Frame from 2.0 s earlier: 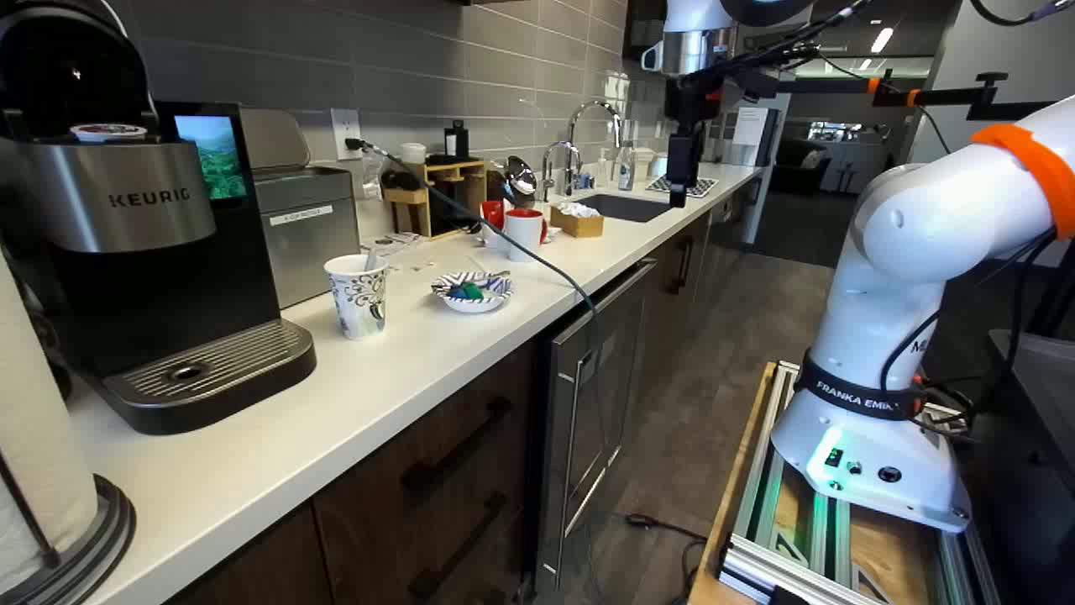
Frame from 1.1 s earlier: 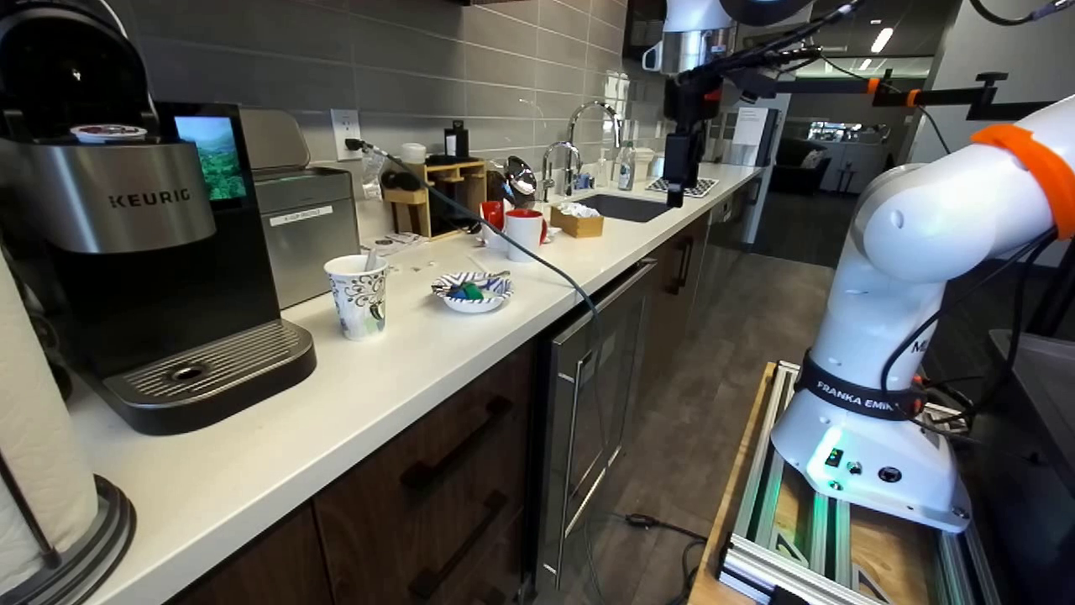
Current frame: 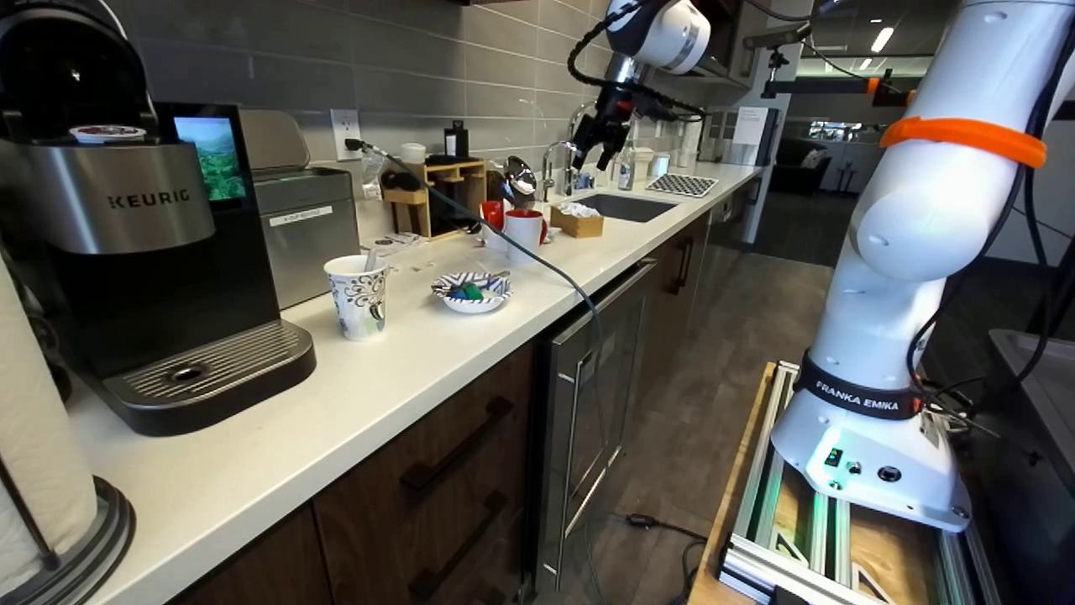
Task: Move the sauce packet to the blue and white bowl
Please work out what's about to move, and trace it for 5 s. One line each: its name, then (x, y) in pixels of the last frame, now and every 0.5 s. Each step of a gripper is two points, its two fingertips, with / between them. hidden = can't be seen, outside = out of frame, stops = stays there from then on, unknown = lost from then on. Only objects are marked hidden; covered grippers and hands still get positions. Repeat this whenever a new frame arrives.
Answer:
white sauce packet: (548, 234) (548, 234) (548, 234) (548, 234) (548, 234) (548, 234) (548, 234) (548, 234) (548, 218) (546, 165) (526, 129)
gripper: (600, 169)/(577, 169) (596, 169)/(574, 169) (570, 173)/(548, 176) (568, 197)/(549, 202) (562, 206)/(542, 207) (565, 220)/(542, 223) (558, 230)/(544, 232) (551, 231)/(550, 231) (553, 222)/(553, 222) (562, 158)/(561, 158) (541, 125)/(540, 125)

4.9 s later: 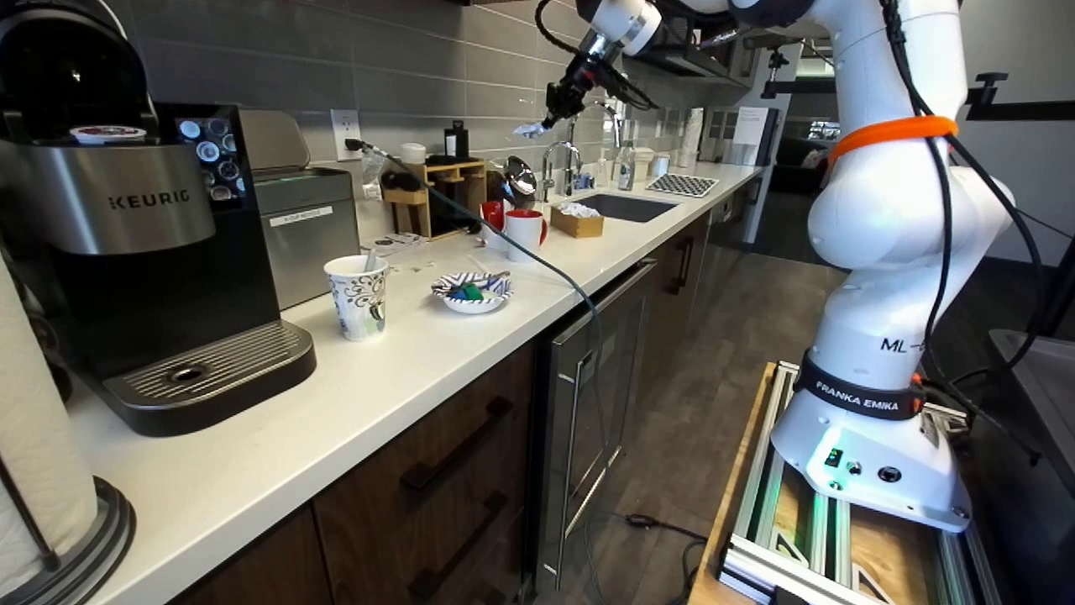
white sauce packet: (531, 129) (513, 129) (496, 128) (487, 135) (493, 162) (492, 210) (491, 255) (494, 270) (490, 272) (484, 276) (481, 282)
gripper: (547, 129)/(546, 129) (532, 121)/(532, 120) (519, 121)/(519, 120) (506, 140)/(506, 140) (510, 149)/(510, 149) (506, 192)/(506, 191) (506, 243)/(505, 243) (514, 253)/(513, 253) (506, 256)/(506, 256) (503, 261)/(502, 262) (499, 266)/(498, 266)

